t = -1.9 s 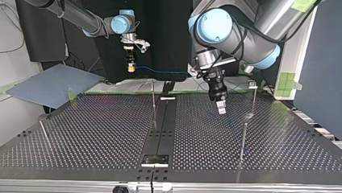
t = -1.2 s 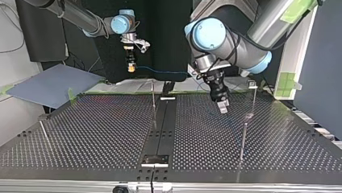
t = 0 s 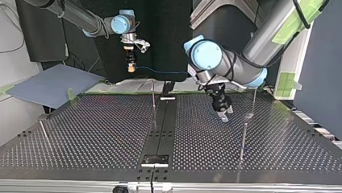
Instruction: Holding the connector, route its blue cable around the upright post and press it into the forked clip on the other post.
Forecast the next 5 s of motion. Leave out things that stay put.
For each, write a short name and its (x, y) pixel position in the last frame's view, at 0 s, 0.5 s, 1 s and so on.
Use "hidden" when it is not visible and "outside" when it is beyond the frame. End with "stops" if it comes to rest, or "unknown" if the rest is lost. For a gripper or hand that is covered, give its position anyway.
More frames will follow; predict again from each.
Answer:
robot's left gripper: (228, 116) (234, 120) (237, 125) (235, 126) (236, 128) (227, 118) (225, 112) (220, 107) (215, 102) (211, 97) (209, 94)

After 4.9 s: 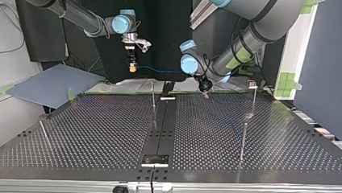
robot's left gripper: (209, 94) (206, 94) (201, 88) (198, 87) (196, 88) (192, 88) (185, 85) (176, 77) (169, 76) (169, 74) (168, 72)
robot's right gripper: (134, 68) (135, 68) (135, 68) (133, 69) (130, 70) (128, 70) (127, 70) (129, 71) (132, 71) (134, 71) (139, 71)

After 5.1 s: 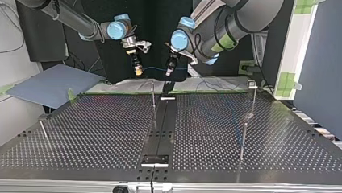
small orange connector: (139, 72) (140, 71) (141, 71) (141, 71) (141, 71) (141, 71) (141, 71) (140, 71) (138, 72) (135, 73) (129, 77)
robot's left gripper: (169, 72) (171, 73) (176, 76) (179, 75) (179, 74) (176, 74) (177, 73) (178, 73) (175, 72) (170, 71) (165, 72)
robot's right gripper: (140, 71) (141, 70) (142, 70) (142, 70) (142, 70) (142, 70) (142, 70) (142, 70) (142, 70) (136, 72) (130, 75)

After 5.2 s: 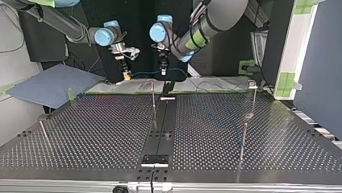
small orange connector: (127, 78) (125, 79) (123, 81) (121, 82) (121, 83) (121, 84) (121, 84) (122, 84) (121, 83) stops
robot's left gripper: (164, 73) (164, 74) (164, 77) (162, 79) (163, 83) (164, 84) (165, 83) (166, 84) (164, 79) (163, 77) (161, 79)
robot's right gripper: (128, 76) (127, 76) (124, 79) (123, 81) (122, 82) (122, 82) (122, 82) (123, 83) (123, 80) (122, 79) (120, 81)

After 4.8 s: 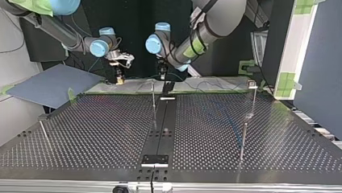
small orange connector: (120, 82) (121, 82) (121, 83) (120, 84) (119, 87) (117, 90) (116, 92) (116, 91) stops
robot's left gripper: (163, 78) (162, 80) (164, 82) (163, 86) (164, 91) (165, 94) (167, 95) (164, 90) (159, 83) (159, 80) (157, 79)
robot's right gripper: (121, 80) (122, 81) (122, 81) (122, 82) (121, 86) (118, 89) stops

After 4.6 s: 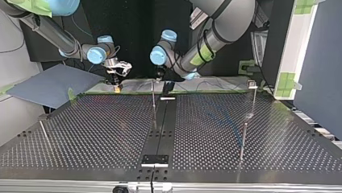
robot's left gripper: (158, 80) (157, 79) (154, 79) (153, 79) (151, 75) (143, 65) (141, 49) (148, 42) (160, 49) (167, 48) (176, 43)

